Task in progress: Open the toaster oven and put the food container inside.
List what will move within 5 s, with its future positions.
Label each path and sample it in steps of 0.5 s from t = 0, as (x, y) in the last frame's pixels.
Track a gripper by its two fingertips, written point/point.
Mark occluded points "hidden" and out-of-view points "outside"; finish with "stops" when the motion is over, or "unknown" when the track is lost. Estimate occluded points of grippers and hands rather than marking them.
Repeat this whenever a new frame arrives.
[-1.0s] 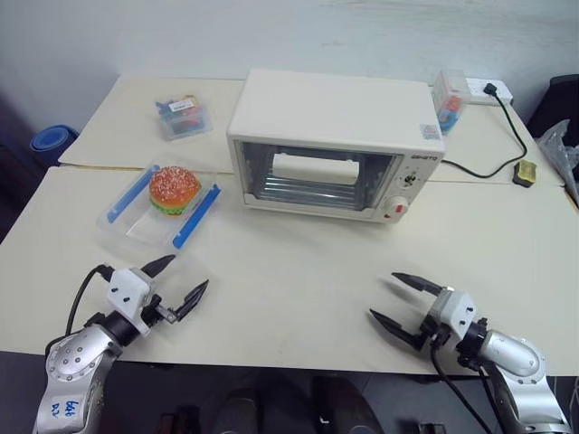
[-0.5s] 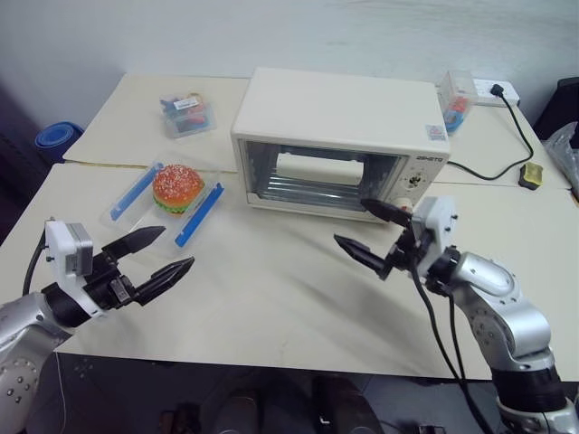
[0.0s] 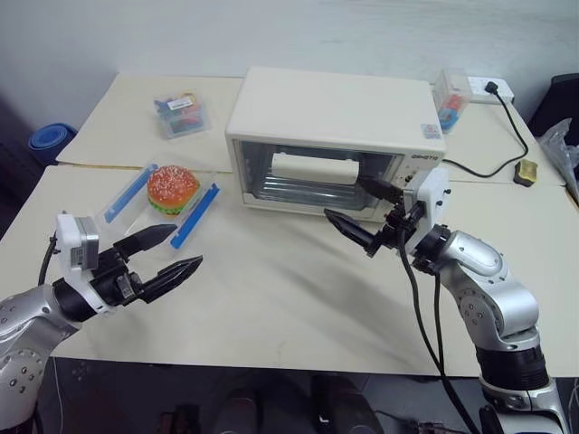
glass toaster oven door with white handle: (313, 179) (317, 203) (314, 208) (310, 222) (306, 237) (303, 249) stops
clear food container with blue clips: (163, 207) (163, 207) (163, 207) (163, 207) (163, 207) (163, 207) (163, 207) (161, 218) (211, 223) (278, 220) (298, 220)
toy hamburger: (176, 190) (176, 190) (176, 190) (176, 190) (176, 190) (176, 190) (176, 190) (177, 203) (224, 214) (286, 215) (308, 220)
left gripper: (177, 226)/(203, 258) (169, 180)/(190, 198) (244, 175)/(246, 178) (173, 216)/(191, 218) (101, 257)/(136, 258) (32, 287)/(78, 284) (117, 230)/(118, 234) (116, 228)/(117, 231) (163, 209)/(164, 213) (231, 183)/(232, 186) (267, 184)/(267, 188)
right gripper: (356, 179)/(324, 210) (351, 224)/(327, 269) (352, 231)/(330, 275) (359, 226)/(339, 273) (367, 222)/(348, 272) (375, 210)/(354, 263) (366, 212)/(348, 267) (365, 222)/(346, 272) (373, 226)/(352, 275) (384, 232)/(359, 278) (399, 227)/(366, 269)

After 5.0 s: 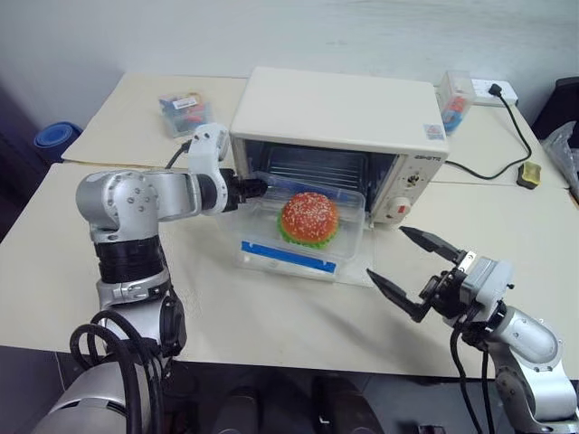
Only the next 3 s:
clear food container with blue clips: (298, 220) (293, 222) (307, 211) (318, 179) (310, 171) stops
toy hamburger: (308, 220) (304, 220) (316, 210) (327, 172) (319, 163) stops
left gripper: (267, 184)/(267, 188) (208, 225)/(210, 230) (257, 242)/(258, 244) (260, 200)/(262, 203) (249, 208)/(251, 211) (195, 250)/(202, 288) (199, 231)/(213, 273)
right gripper: (399, 227)/(366, 269) (351, 286)/(346, 304) (328, 256)/(328, 259) (327, 210)/(327, 212) (318, 200)/(318, 203) (392, 243)/(392, 246) (355, 266)/(354, 269)

